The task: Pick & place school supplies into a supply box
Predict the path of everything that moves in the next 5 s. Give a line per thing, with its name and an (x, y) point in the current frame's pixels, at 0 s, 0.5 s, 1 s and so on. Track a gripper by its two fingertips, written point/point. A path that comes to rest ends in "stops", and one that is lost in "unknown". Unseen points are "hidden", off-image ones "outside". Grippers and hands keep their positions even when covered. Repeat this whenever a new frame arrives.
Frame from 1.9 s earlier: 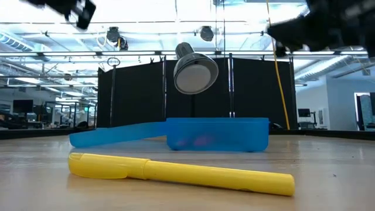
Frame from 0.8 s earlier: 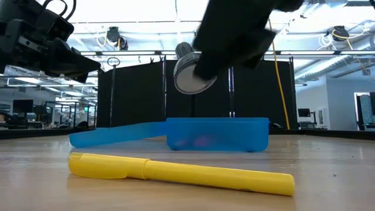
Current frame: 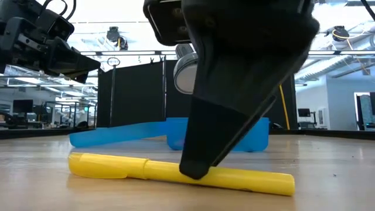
yellow highlighter: (180, 173) (174, 170) (200, 146) (225, 5) (217, 39) (209, 72) (203, 102) (209, 114) (223, 132) hidden hidden
left gripper: (100, 64)/(84, 81) (100, 65)/(84, 82) (100, 65)/(84, 83) (100, 65)/(84, 84) (100, 65)/(84, 84) (100, 65)/(84, 84) (100, 66)/(84, 85) (101, 71)/(84, 87) stops
right gripper: (192, 176)/(208, 166) (186, 181)/(192, 174) (207, 178)/(212, 172) outside outside outside (200, 100)/(209, 102) (208, 112)/(216, 114) (219, 130)/(228, 131) (211, 126)/(225, 128) (203, 85)/(221, 85)

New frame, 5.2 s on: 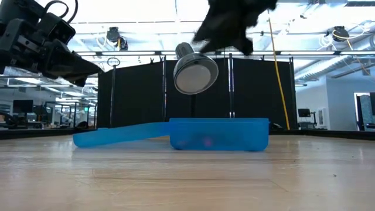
left gripper: (101, 70)/(83, 86) (106, 47)/(85, 53) (95, 34)/(79, 45) (80, 23)/(70, 44) (82, 34)/(70, 46) (88, 51)/(73, 49) (92, 65)/(76, 52) (90, 67)/(79, 54) (90, 66)/(78, 53) (91, 65)/(77, 54) (92, 65)/(77, 57)
right gripper: (200, 51)/(220, 49) (259, 21)/(281, 32) (279, 30)/(300, 45) (290, 48)/(308, 66) (289, 47)/(310, 65) (286, 41)/(311, 60) (282, 37)/(309, 57) (282, 34)/(305, 59) (286, 35)/(308, 59) (288, 48)/(311, 66) (288, 49)/(311, 66)

